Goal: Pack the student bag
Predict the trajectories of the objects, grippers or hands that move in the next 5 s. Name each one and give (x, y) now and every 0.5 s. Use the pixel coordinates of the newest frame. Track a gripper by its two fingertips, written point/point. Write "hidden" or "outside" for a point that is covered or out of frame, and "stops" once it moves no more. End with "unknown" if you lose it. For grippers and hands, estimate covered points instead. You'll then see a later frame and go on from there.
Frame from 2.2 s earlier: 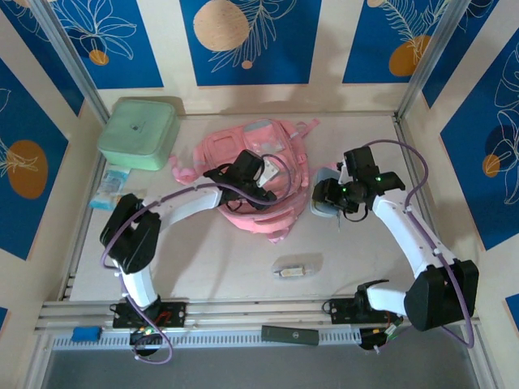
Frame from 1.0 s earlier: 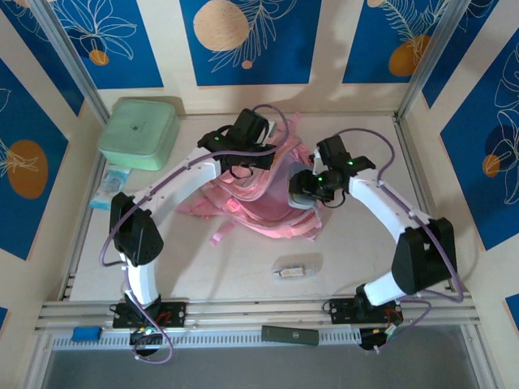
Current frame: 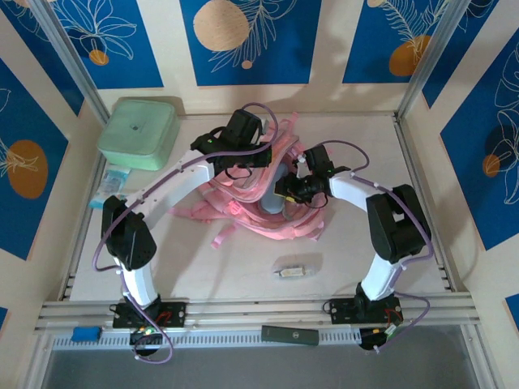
robot's left gripper: (268, 157)/(269, 157) (271, 157)/(272, 157) (259, 159)/(271, 155) (218, 199)/(230, 188) (224, 200)/(230, 191) (231, 191)/(232, 190) (232, 188)/(232, 187) stops
robot's right gripper: (276, 193)/(283, 196) (263, 176)/(268, 180) (291, 177)/(302, 186) (289, 200)/(304, 205) (269, 214)/(284, 216) (262, 212)/(276, 214) (242, 213)/(249, 215) (240, 208)/(246, 209) (241, 206)/(248, 207) (245, 205)/(250, 206) (249, 206)/(249, 206)

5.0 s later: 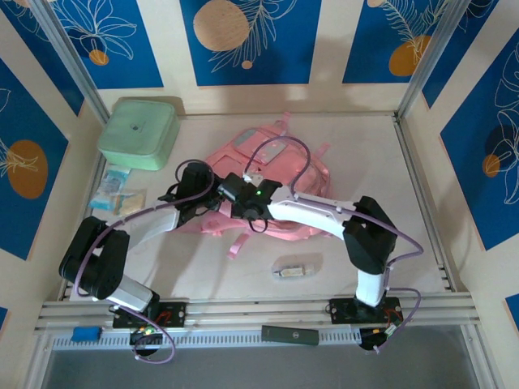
robot's left gripper: (229, 186)/(229, 186) (223, 184)/(223, 184) (224, 184)/(224, 184) (224, 184)/(224, 184) (223, 183)/(224, 183) (224, 183)/(224, 183) (226, 187)/(226, 186) (225, 187)/(225, 187) (224, 184)/(224, 183) (224, 170)/(226, 166) (232, 203)/(237, 194)
robot's right gripper: (249, 206)/(249, 206) (257, 220)/(260, 220) (235, 209)/(244, 209) (237, 206)/(244, 206) (238, 204)/(241, 203) (244, 205)/(244, 205) (249, 213)/(249, 213) (246, 214)/(248, 213) (259, 218)/(259, 218) (274, 220)/(274, 220) (267, 224)/(271, 223)

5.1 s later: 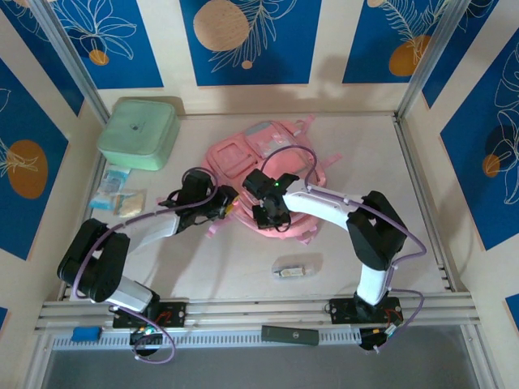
robot's left gripper: (233, 205)/(238, 196) (249, 208)/(252, 201) (243, 215)/(246, 208) (248, 209)/(248, 208) (232, 196)/(232, 195) (220, 179)/(226, 170) (241, 207)/(249, 195) (254, 213)/(258, 205) (255, 208)/(258, 200) (251, 197)/(251, 197) (222, 192)/(222, 191)
robot's right gripper: (266, 224)/(271, 223) (267, 223)/(268, 223) (267, 223)/(267, 223) (266, 222)/(266, 222) (299, 206)/(299, 206) (275, 213)/(275, 213) (273, 214)/(273, 214) (272, 215)/(272, 215) (272, 215)/(272, 215) (274, 213)/(274, 213) (286, 202)/(286, 202)

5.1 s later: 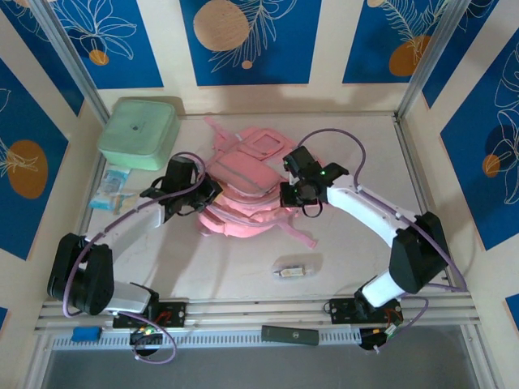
pink backpack: (255, 180) (252, 179) (250, 177) (250, 177) (251, 177) (252, 177) (260, 173) (267, 170) (263, 171) (259, 173) (257, 174)
robot's left gripper: (220, 191)/(220, 190) (214, 188)/(215, 188) (210, 182)/(213, 180) (204, 191)/(214, 184) (231, 204)/(242, 198) (231, 204)/(242, 198) (235, 199)/(247, 193) (229, 182)/(241, 175) (226, 206)/(245, 198) (231, 198)/(252, 191) (228, 200)/(251, 189)
robot's right gripper: (289, 199)/(289, 199) (294, 192)/(294, 192) (282, 200)/(286, 200) (284, 206)/(293, 207) (268, 187)/(279, 192) (263, 183)/(267, 186) (267, 183)/(267, 183) (267, 178)/(267, 178) (265, 180)/(265, 180) (262, 179)/(262, 179) (261, 179)/(261, 179)

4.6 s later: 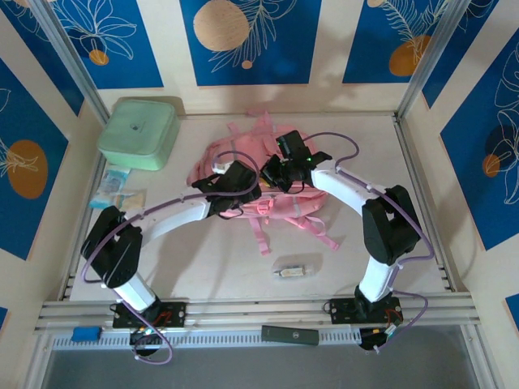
pink backpack: (259, 173) (256, 174) (257, 174) (257, 174) (257, 174) (257, 174) (257, 174) (249, 177) (243, 179) (247, 179) (251, 180)
robot's left gripper: (231, 197)/(253, 189) (225, 201)/(247, 190) (221, 200)/(239, 196) (226, 187)/(238, 188) (233, 191)/(241, 192) (237, 192)/(238, 193) (226, 193)/(227, 194) (252, 205)/(252, 205) (252, 206)/(253, 206) (240, 207)/(241, 207) (240, 207)/(241, 207)
robot's right gripper: (262, 179)/(262, 179) (259, 180)/(259, 180) (259, 179)/(259, 179) (259, 179)/(259, 179) (260, 180)/(260, 180) (260, 180)/(260, 180) (266, 174)/(266, 174) (266, 159)/(273, 163) (255, 185)/(261, 190) (268, 184)/(269, 184) (277, 175)/(286, 181)

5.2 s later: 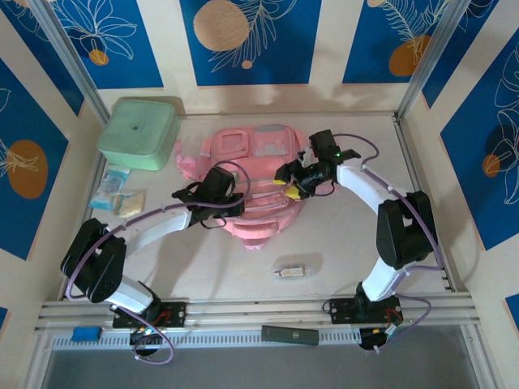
robot's left gripper: (242, 207)/(242, 207) (242, 207)/(243, 207) (242, 207)/(243, 207) (234, 207)/(235, 207) (227, 196)/(228, 196) (220, 204)/(231, 203) (221, 230)/(239, 230) (213, 238)/(236, 242) (206, 238)/(231, 242) stops
robot's right gripper: (275, 183)/(286, 192) (256, 188)/(265, 197) (258, 193)/(261, 195) (272, 190)/(272, 190) (277, 182)/(277, 182) (279, 183)/(292, 188) (277, 243)/(300, 245) (275, 274)/(302, 279) (273, 264)/(302, 273) (270, 250)/(298, 256) (278, 266)/(301, 269)

